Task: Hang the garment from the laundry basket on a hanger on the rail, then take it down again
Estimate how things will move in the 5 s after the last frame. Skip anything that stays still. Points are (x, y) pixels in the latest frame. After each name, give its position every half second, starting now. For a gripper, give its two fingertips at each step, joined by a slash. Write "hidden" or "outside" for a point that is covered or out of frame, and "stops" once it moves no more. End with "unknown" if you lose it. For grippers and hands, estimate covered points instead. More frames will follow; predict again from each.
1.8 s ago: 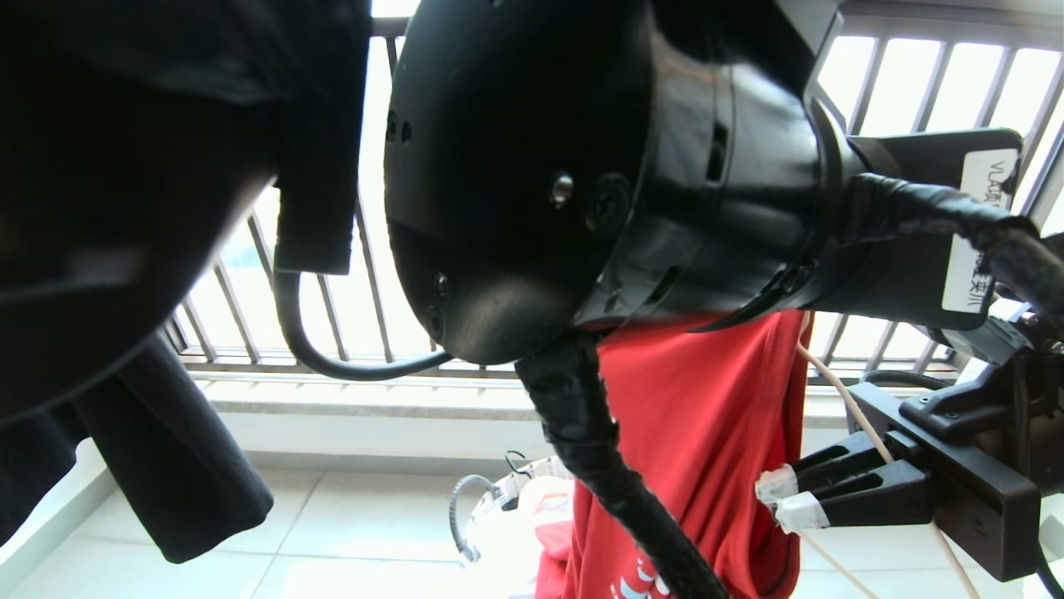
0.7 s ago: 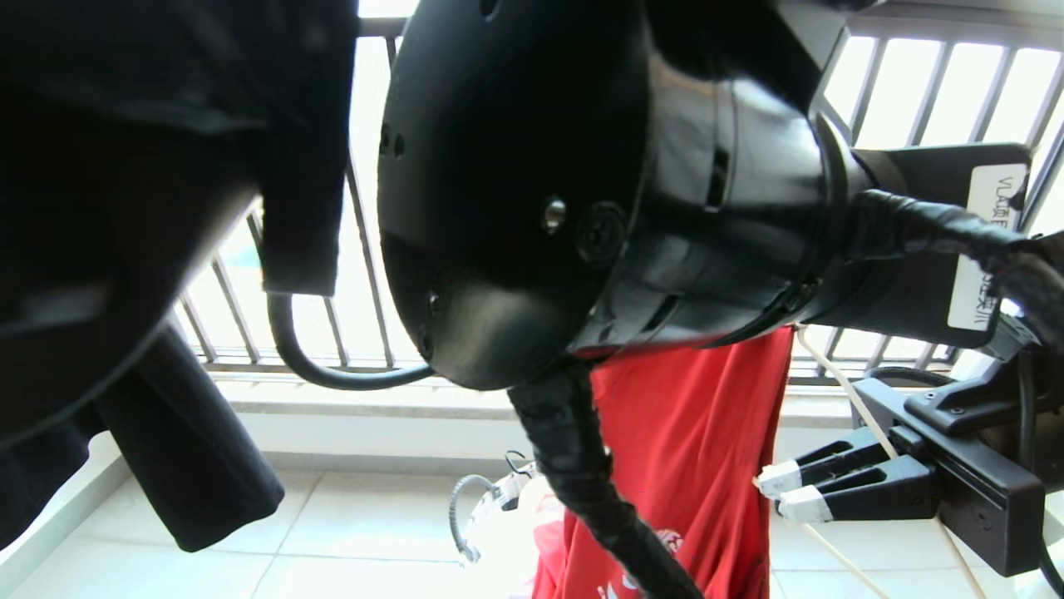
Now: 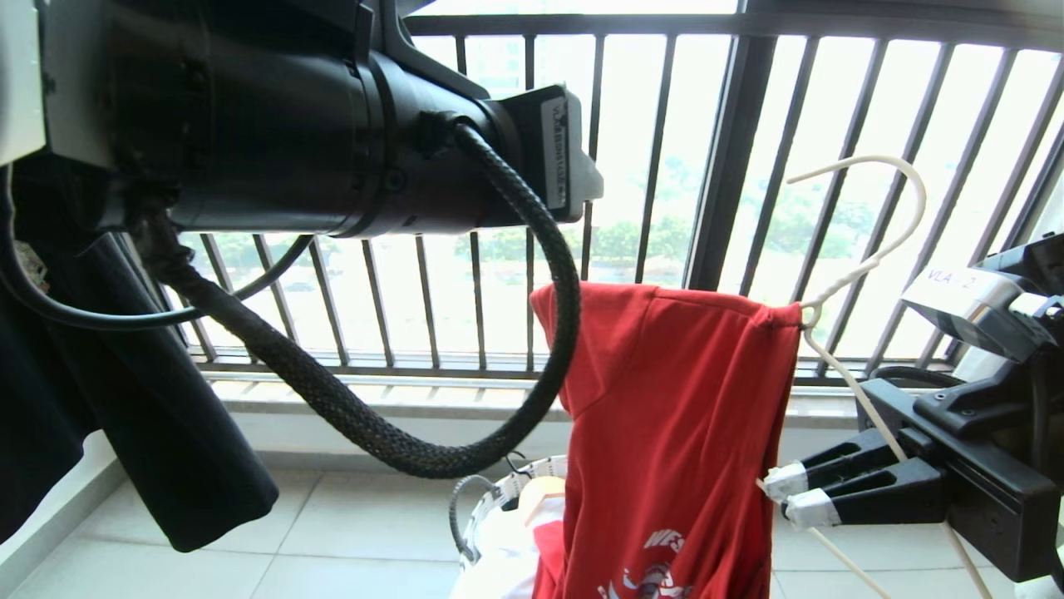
red printed T-shirt: (667, 446) (665, 438) (609, 419) (579, 434) (578, 441) (585, 441) (591, 436) (602, 430) (603, 424) (607, 424) (582, 413)
white wire hanger: (781, 396) (786, 389) (728, 351) (691, 385) (698, 407) (719, 416) (730, 412) (740, 405) (746, 392) (753, 393) (721, 354)
robot's left gripper: (522, 192)/(607, 180) (463, 219)/(467, 220) (449, 222)/(451, 224) (463, 271)/(465, 274) (467, 265)/(492, 324) (513, 245)/(547, 328) (548, 235)/(590, 317) (560, 273)/(601, 358) (572, 271)/(624, 353) (580, 255)/(639, 343) (554, 239)/(609, 317)
robot's right gripper: (788, 505)/(777, 489) (796, 504)/(783, 487) (732, 481)/(719, 462) (696, 522)/(683, 501) (703, 574)/(688, 550) outside/(722, 573) outside/(728, 576) (755, 581)/(736, 553) (761, 543)/(745, 517) (767, 556)/(750, 529) (735, 496)/(721, 472)

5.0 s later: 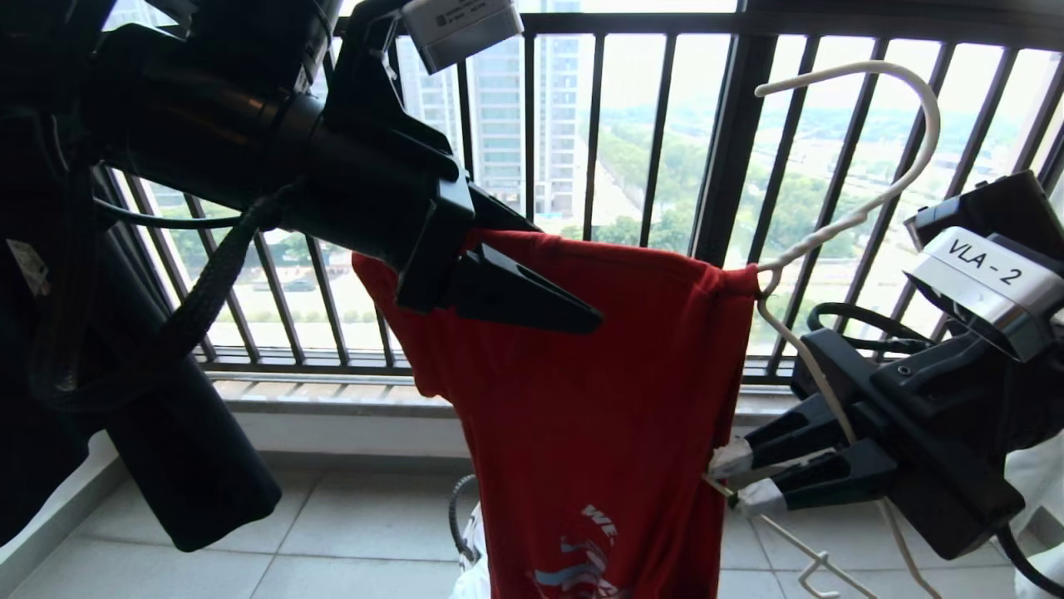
red printed T-shirt: (582, 413) (535, 401) (487, 418) (519, 411) (520, 416) (516, 417) (514, 421) (515, 421) (514, 420) (502, 422) (496, 423)
white wire hanger: (721, 354) (675, 326) (633, 365) (664, 346) (670, 351) (670, 347) (674, 333) (680, 325) (683, 322) (682, 328) (683, 337)
robot's left gripper: (554, 239)/(609, 317) (488, 199)/(534, 262) (473, 204)/(521, 264) (507, 232)/(560, 302) (508, 239)/(563, 307) (491, 256)/(546, 328) (481, 270)/(534, 346) (481, 273)/(531, 351) (490, 287)/(516, 329) (498, 302)/(505, 313) (500, 301)/(506, 311)
robot's right gripper: (735, 496)/(721, 472) (690, 485)/(676, 462) (646, 532)/(632, 506) (680, 514)/(665, 489) (688, 517)/(673, 491) (691, 506)/(676, 481) (706, 471)/(691, 447) (715, 449)/(700, 426) (716, 442)/(702, 420) (715, 437)/(701, 415) (736, 458)/(687, 382)

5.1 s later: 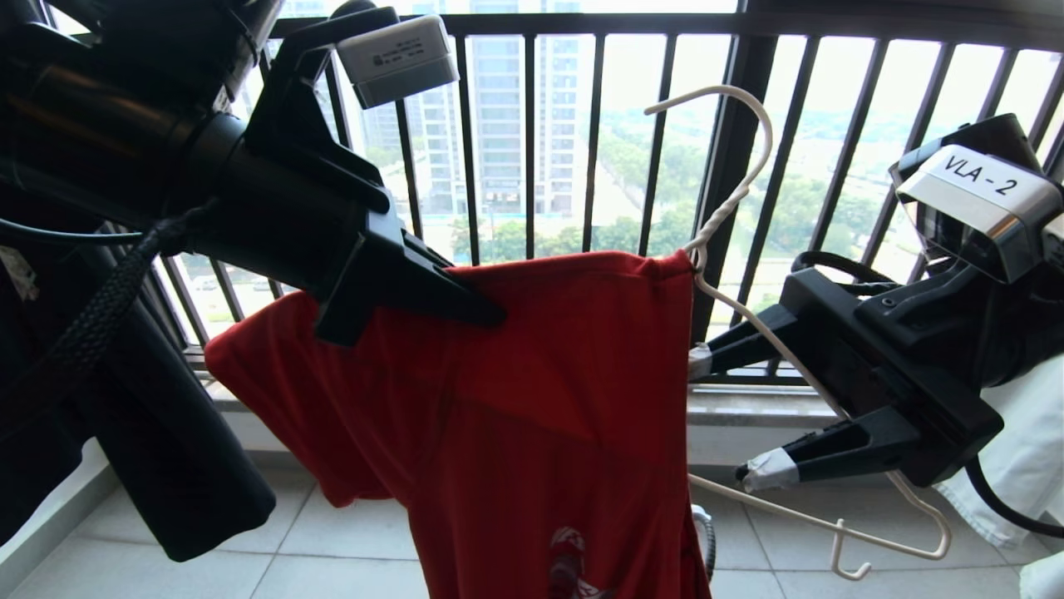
red printed T-shirt: (495, 423) (489, 417) (470, 408) (454, 398) (484, 379) (486, 376) (477, 377) stops
white wire hanger: (683, 339) (663, 300) (614, 263) (582, 239) (587, 204) (582, 195) (573, 196) stops
robot's left gripper: (500, 297)/(506, 308) (504, 288)/(508, 294) (497, 281)/(501, 287) (476, 257)/(480, 261) (489, 230)/(494, 233) (497, 212)/(502, 213) (483, 241)/(489, 243) (475, 249)/(480, 251) (470, 243)/(475, 245) (478, 250)/(483, 252) (483, 244)/(488, 246)
robot's right gripper: (744, 470)/(681, 373) (764, 439)/(694, 328) (781, 359)/(728, 277) (844, 314)/(811, 288) (878, 318)/(878, 319) (779, 385)/(780, 385) (713, 402)/(723, 415) (646, 394)/(681, 432) (605, 401)/(654, 443) (615, 399)/(670, 445) (608, 417)/(667, 457)

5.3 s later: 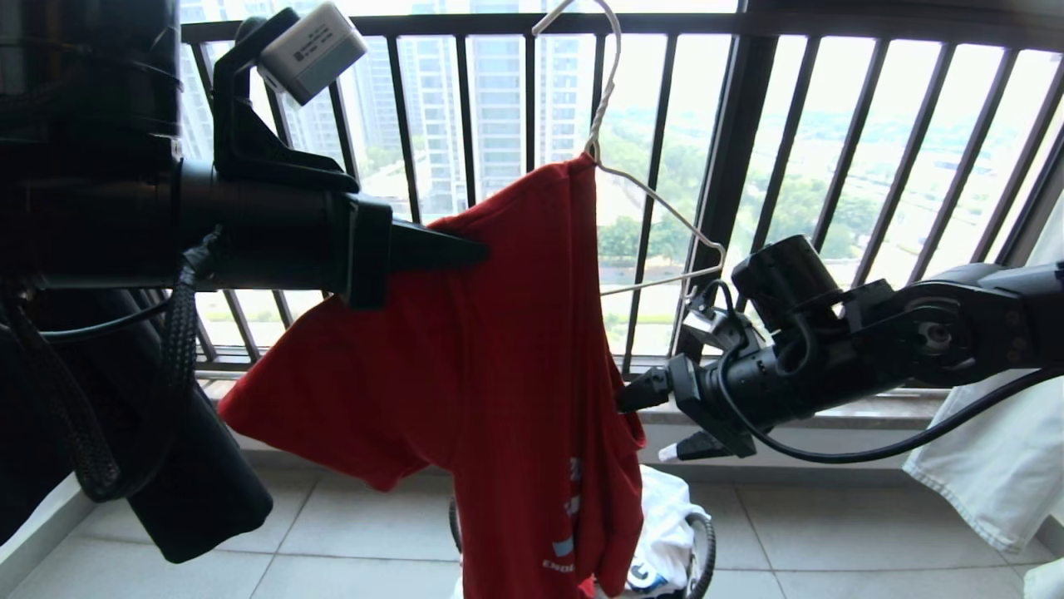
red printed T-shirt: (476, 376) (476, 351) (470, 343) (484, 347) (501, 360) (517, 375) (534, 389) (547, 399) (559, 407) stops
white wire hanger: (569, 195) (567, 157) (563, 143) (566, 152) (579, 171) (594, 191) (608, 211) (614, 231) (618, 249) (604, 253) (603, 256)
robot's left gripper: (482, 242)/(487, 244) (479, 204)/(484, 204) (471, 195)/(476, 195) (471, 199)/(477, 200) (483, 217)/(488, 218) (509, 243)/(514, 245) (524, 261)/(530, 263) (527, 273)/(532, 275) (533, 292)/(538, 295) (525, 293)/(530, 296) (526, 284)/(532, 287)
robot's right gripper: (602, 417)/(662, 458) (599, 420)/(659, 460) (606, 421)/(661, 456) (652, 414)/(654, 415) (679, 382)/(681, 383) (700, 351)/(701, 352) (732, 328)/(733, 329) (745, 317)/(746, 318) (754, 303)/(755, 304) (751, 270)/(752, 271) (696, 246)/(697, 247)

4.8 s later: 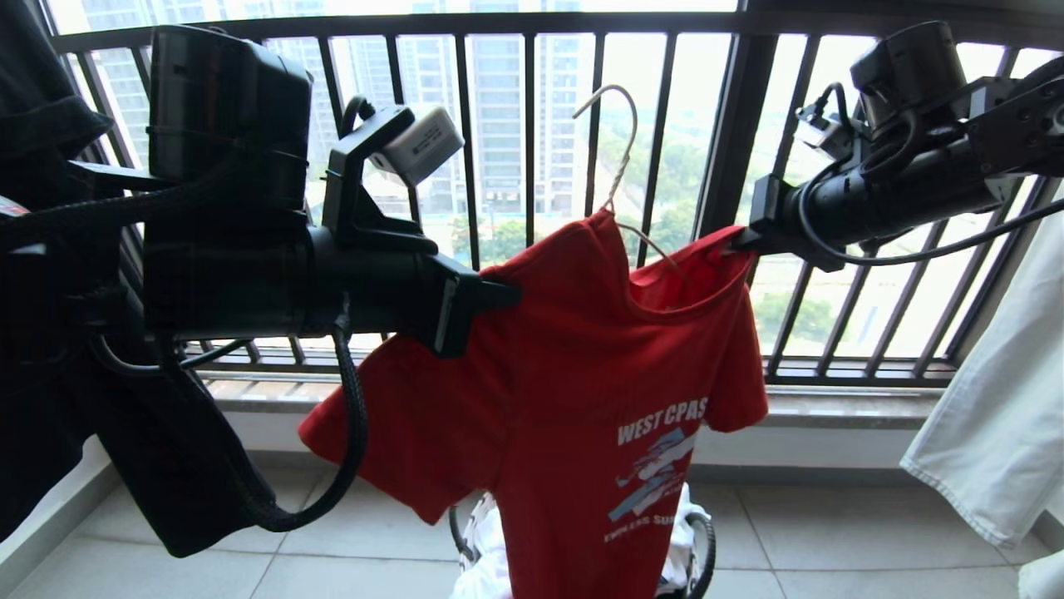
red printed T-shirt: (562, 404) (562, 409) (578, 405) (595, 401) (612, 396) (613, 394) (613, 392) (609, 388) (591, 379) (561, 396) (541, 433)
white wire hanger: (595, 256) (614, 256) (626, 256) (637, 256) (648, 256) (650, 247) (653, 238) (648, 227) (630, 205) (612, 219) (609, 268)
robot's left gripper: (518, 284)/(524, 287) (539, 295)/(545, 298) (552, 317)/(558, 320) (582, 306)/(588, 308) (598, 296)/(604, 297) (605, 301)/(612, 303) (608, 277)/(615, 278) (603, 270)/(610, 271) (584, 240)/(591, 240) (550, 286)/(557, 286) (529, 364)/(534, 365)
robot's right gripper: (721, 254)/(723, 255) (682, 247)/(683, 247) (683, 241)/(684, 242) (692, 237)/(693, 237) (701, 237)/(702, 237) (705, 235)/(707, 235) (683, 237)/(713, 233) (678, 236)/(737, 228) (785, 251)/(787, 251) (856, 259)/(858, 258) (887, 345)/(888, 343)

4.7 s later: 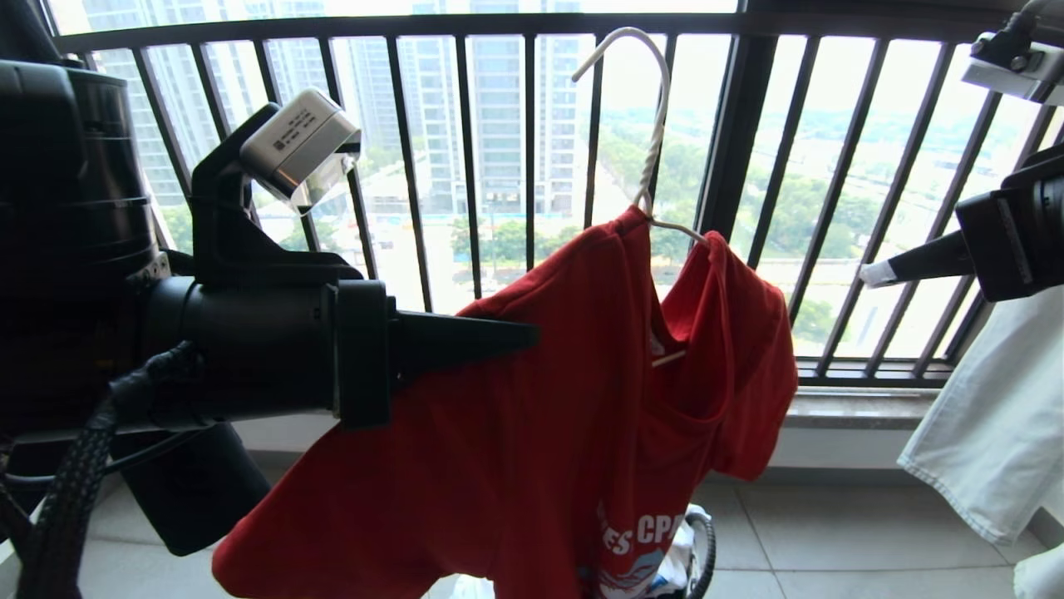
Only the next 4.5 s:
red printed T-shirt: (542, 429) (540, 436) (539, 443) (536, 435) (531, 432) (529, 431) (554, 427) (602, 404) (642, 391) (671, 374)
white wire hanger: (607, 265) (611, 271) (615, 276) (611, 264) (606, 256) (604, 255) (616, 260) (658, 253) (681, 242) (690, 222)
robot's left gripper: (534, 326)/(539, 327) (527, 375)/(532, 377) (528, 352)/(533, 354) (526, 341)/(531, 343) (522, 336)/(527, 338) (517, 332)/(522, 333) (534, 344)/(539, 345) (596, 302)/(603, 303) (641, 313)/(648, 314) (652, 296)/(660, 297)
robot's right gripper: (867, 282)/(869, 281) (893, 382)/(909, 355) (838, 366)/(889, 331) (773, 355)/(843, 338) (761, 345)/(801, 338) (778, 320)/(780, 319) (775, 236)/(777, 236) (732, 188)/(734, 187) (717, 174)/(719, 174) (718, 161)/(719, 160)

